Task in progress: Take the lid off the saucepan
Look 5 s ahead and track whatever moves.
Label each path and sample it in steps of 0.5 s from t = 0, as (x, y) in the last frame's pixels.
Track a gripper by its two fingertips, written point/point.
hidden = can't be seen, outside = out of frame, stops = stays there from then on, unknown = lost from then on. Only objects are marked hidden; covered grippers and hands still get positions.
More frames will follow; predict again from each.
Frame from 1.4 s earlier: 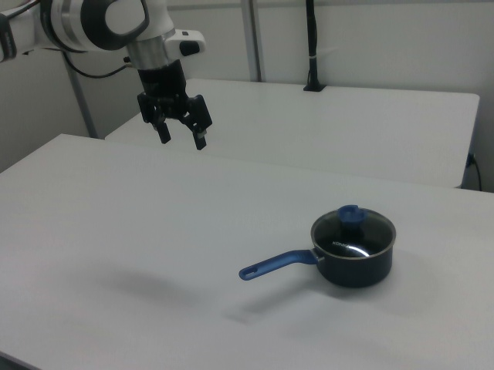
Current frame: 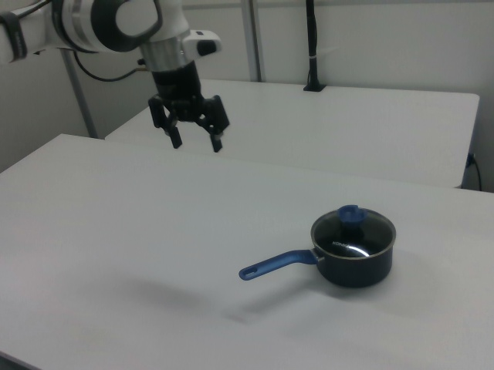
glass lid with blue knob: (353, 232) (353, 232) (353, 232) (353, 232) (355, 232) (300, 229) (219, 225) (177, 232) (183, 252) stops
gripper: (216, 150)/(180, 147) (290, 170)/(252, 168) (338, 207)/(316, 186) (356, 229)/(337, 205) (357, 230)/(345, 213) (345, 203)/(333, 187) (209, 187)/(195, 176) (184, 235)/(169, 224) (185, 247)/(168, 235) (186, 219)/(164, 205) (172, 167)/(151, 153)

